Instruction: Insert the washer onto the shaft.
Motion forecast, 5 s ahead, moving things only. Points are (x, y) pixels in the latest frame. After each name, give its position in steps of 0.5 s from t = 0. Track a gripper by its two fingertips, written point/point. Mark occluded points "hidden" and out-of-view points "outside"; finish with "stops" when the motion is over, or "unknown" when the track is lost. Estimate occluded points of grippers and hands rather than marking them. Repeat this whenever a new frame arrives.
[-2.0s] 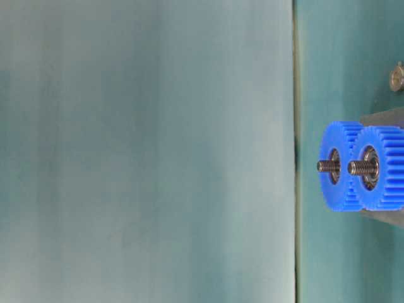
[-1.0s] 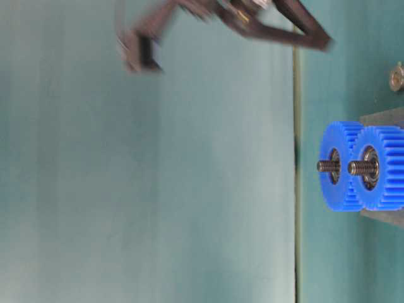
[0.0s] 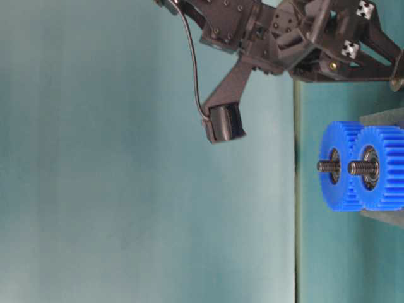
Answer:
metal washer: (398, 78) (400, 80) (335, 93) (315, 150) (313, 165) (319, 168) (322, 166) (326, 166) (333, 166) stops
black robot gripper: (403, 73)/(396, 73) (403, 78)/(400, 78) (345, 90)/(339, 91) (324, 148)/(319, 148) (323, 165)/(318, 165) (328, 167)/(323, 167) (331, 165)/(326, 165) (333, 163)/(326, 162) (319, 103)/(313, 102) (402, 44)/(402, 46) (384, 70)/(383, 71)

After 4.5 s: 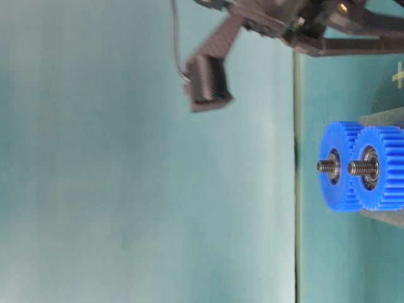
metal washer: hidden hidden hidden (333, 128) (334, 164) (340, 164) (347, 165) (354, 166) (360, 168) (365, 168) (370, 168)
black robot gripper: (403, 43)/(403, 44) (384, 70)/(382, 71) (363, 97)/(360, 98) (343, 125)/(338, 125) (345, 162)/(339, 162) (351, 164)/(346, 164) (359, 165)/(353, 165) (365, 167)/(359, 166) (371, 169)/(365, 168) (337, 131)/(331, 131) (301, 93)/(296, 93)

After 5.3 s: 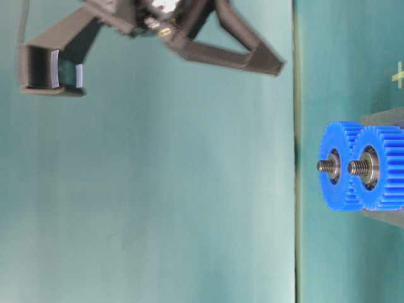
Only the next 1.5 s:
black robot gripper: (283, 68)/(278, 68) (262, 90)/(258, 91) (256, 85)/(252, 86) (259, 76)/(255, 77)

